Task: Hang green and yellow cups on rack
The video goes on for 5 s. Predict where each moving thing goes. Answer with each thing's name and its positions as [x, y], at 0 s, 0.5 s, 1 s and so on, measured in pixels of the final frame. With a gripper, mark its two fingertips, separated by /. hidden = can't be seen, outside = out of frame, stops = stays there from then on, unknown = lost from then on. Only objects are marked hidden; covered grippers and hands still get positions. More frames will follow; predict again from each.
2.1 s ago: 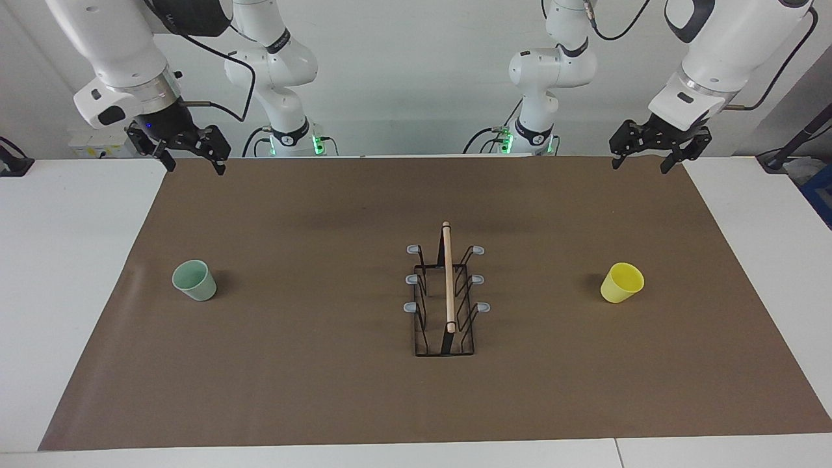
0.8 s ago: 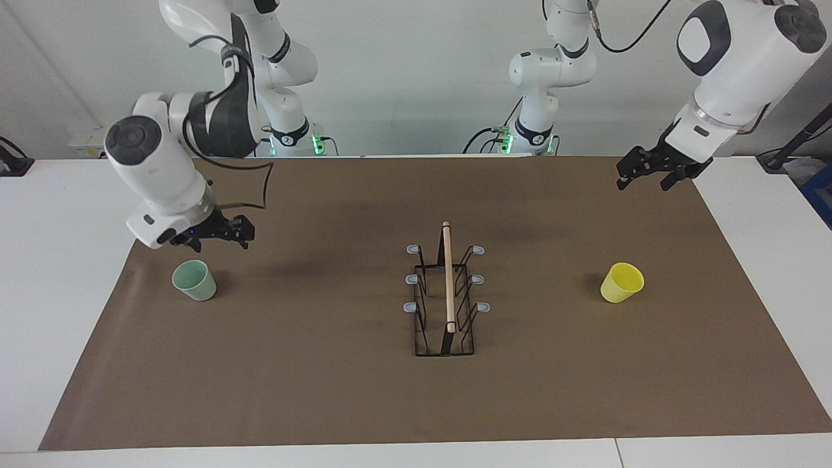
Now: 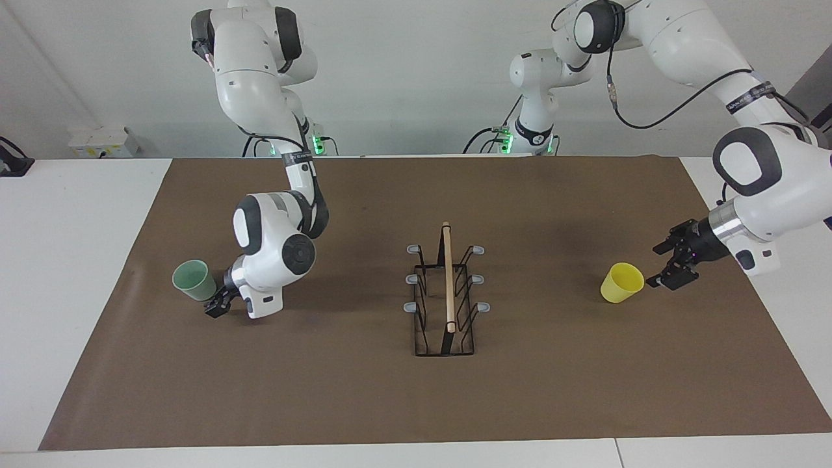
green cup: [195, 279] [195, 279] [195, 279] [195, 279] [199, 281] [225, 278] [260, 266] [302, 263] [340, 256] [359, 241] [387, 229]
yellow cup: [621, 282] [621, 282] [621, 282] [621, 282] [621, 282] [621, 281] [620, 275] [627, 264] [598, 255] [555, 243] [521, 250]
robot's left gripper: [653, 284]/[658, 254] [693, 314]/[675, 279] [675, 318]/[656, 285] [648, 306]/[629, 275] [633, 306]/[610, 277] [622, 306]/[602, 280] [623, 300]/[607, 282] [630, 292]/[617, 275] [605, 283]/[603, 267] [555, 270]/[569, 257] [511, 272]/[531, 262]
robot's right gripper: [208, 306]/[227, 275] [207, 304]/[217, 271] [199, 301]/[207, 269] [187, 300]/[196, 269] [187, 299]/[195, 276] [215, 292]/[232, 272] [241, 275]/[264, 256] [294, 278]/[318, 258] [336, 277]/[355, 251] [359, 263]/[377, 236] [391, 248]/[409, 222]

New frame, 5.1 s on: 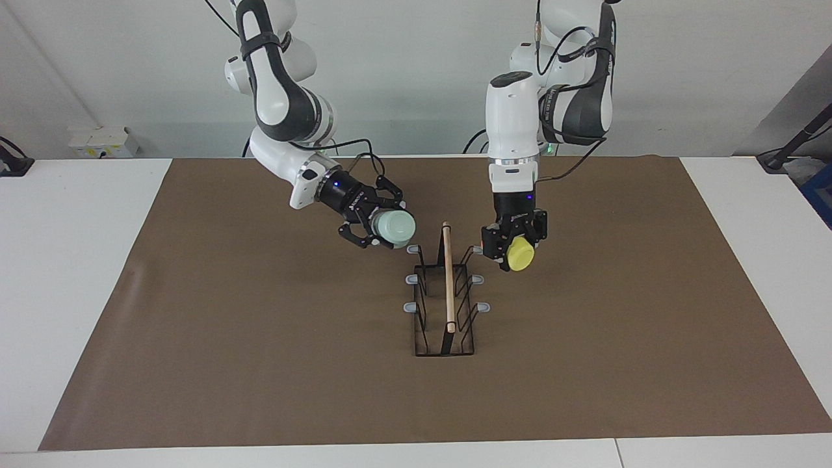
green cup: [393, 226] [406, 228] [408, 233] [410, 238] [413, 245] [414, 254] stops
yellow cup: [515, 251] [507, 255] [496, 251] [485, 248] [474, 256] stops
robot's left gripper: [507, 272]/[528, 263] [505, 278]/[526, 269] [488, 276]/[509, 267] [482, 269]/[502, 259] [475, 266]/[505, 250] [481, 264]/[511, 248] [515, 268]/[552, 253] [571, 260]/[613, 251] [626, 240]/[668, 235] [636, 209]/[680, 210] [625, 181]/[670, 185]
robot's right gripper: [395, 247]/[413, 221] [410, 246]/[426, 220] [409, 253]/[425, 228] [413, 255]/[428, 230] [417, 261]/[431, 237] [410, 267]/[428, 236] [407, 267]/[426, 234] [372, 269]/[394, 238] [297, 281]/[320, 254] [229, 294]/[251, 267] [191, 305]/[218, 278]

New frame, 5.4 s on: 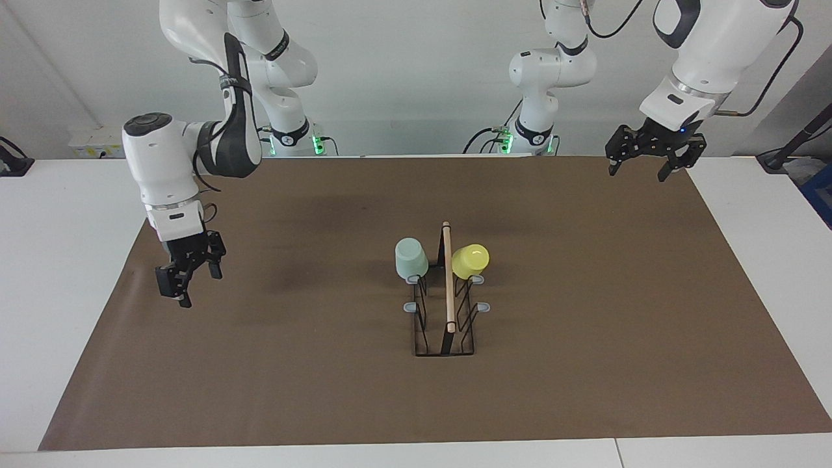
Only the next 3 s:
robot's right gripper: [187, 305]/[216, 279] [196, 276]/[239, 257] [187, 217]/[237, 212] [171, 178]/[218, 176] [174, 171]/[222, 169] [186, 176]/[234, 174] [184, 171]/[232, 169]

